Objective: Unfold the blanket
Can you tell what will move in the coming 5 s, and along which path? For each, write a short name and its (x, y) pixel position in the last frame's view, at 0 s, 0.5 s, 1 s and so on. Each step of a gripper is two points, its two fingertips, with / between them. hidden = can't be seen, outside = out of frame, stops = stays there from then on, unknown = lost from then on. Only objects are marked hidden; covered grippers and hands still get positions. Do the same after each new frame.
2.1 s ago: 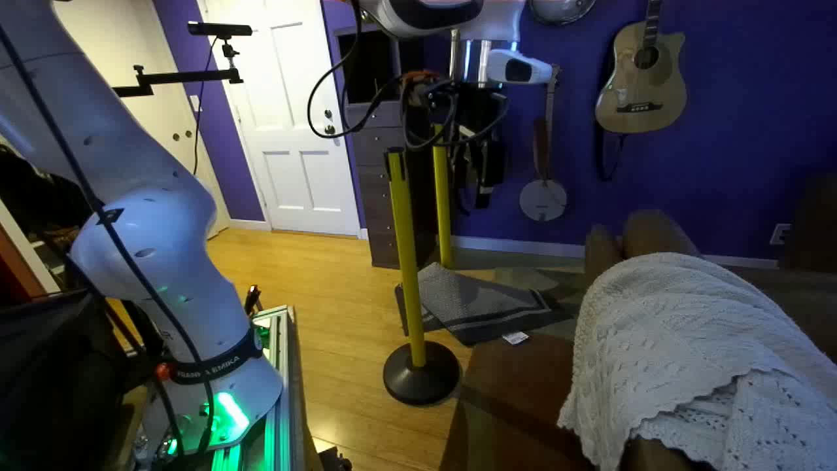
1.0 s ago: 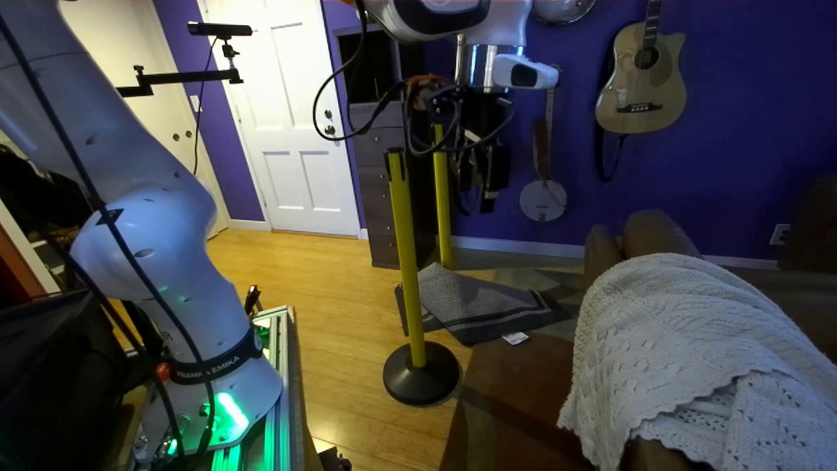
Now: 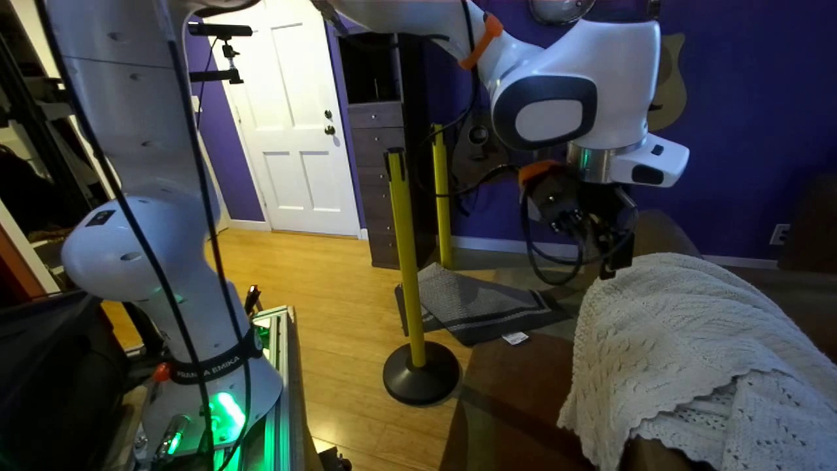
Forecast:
gripper: (607, 278)/(582, 244) (631, 292)/(603, 259) (636, 291)/(607, 258) (660, 318)/(630, 281) (696, 368)/(660, 327) (711, 386)/(671, 342) (716, 401)/(674, 355) (704, 394)/(666, 349) (697, 378)/(675, 346) (687, 370)/(683, 364) (699, 353)/(697, 351)

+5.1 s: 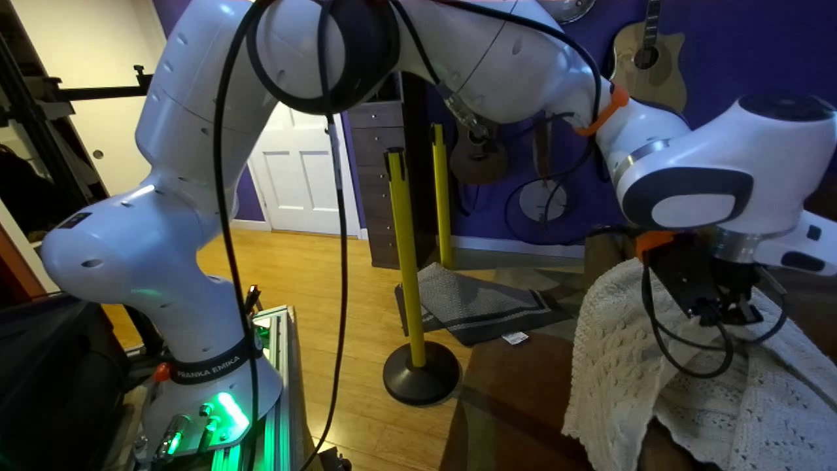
white knitted blanket: (700, 365) (705, 352) (704, 347) (702, 345) (695, 339) (688, 332) (675, 328) (668, 326) (667, 324) (665, 320) (664, 316)
gripper: (707, 328)/(705, 325) (698, 215)/(695, 214) (694, 209)/(692, 208) (694, 210)/(692, 208) (676, 183)/(674, 182) (621, 156)/(619, 155) (575, 145)/(573, 144) (565, 145)/(563, 144) (559, 144)/(558, 143) (543, 140)/(542, 140) (547, 142)/(533, 141)

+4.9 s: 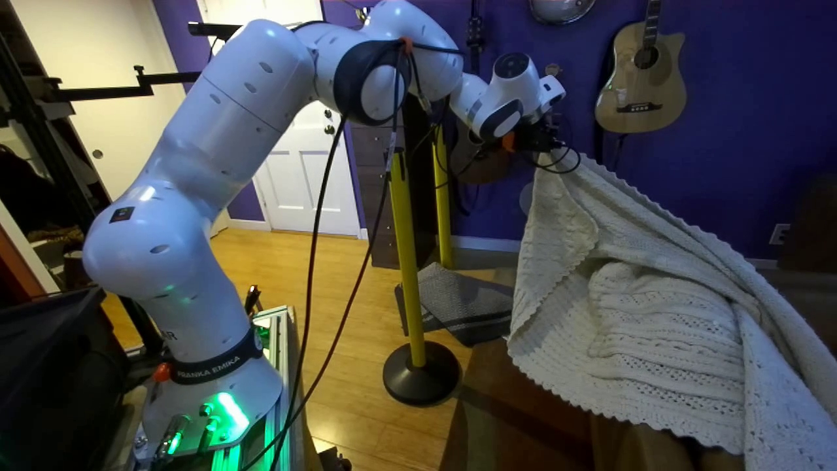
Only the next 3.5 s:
white knitted blanket: (664, 317) (664, 312) (674, 325) (689, 341) (693, 341) stops
gripper: (546, 143)/(534, 143) (556, 133)/(528, 128) (538, 163)/(512, 149) (524, 186)/(502, 172) (545, 196)/(524, 186) (559, 204)/(540, 190) (548, 181)/(531, 166) (534, 174)/(517, 158)

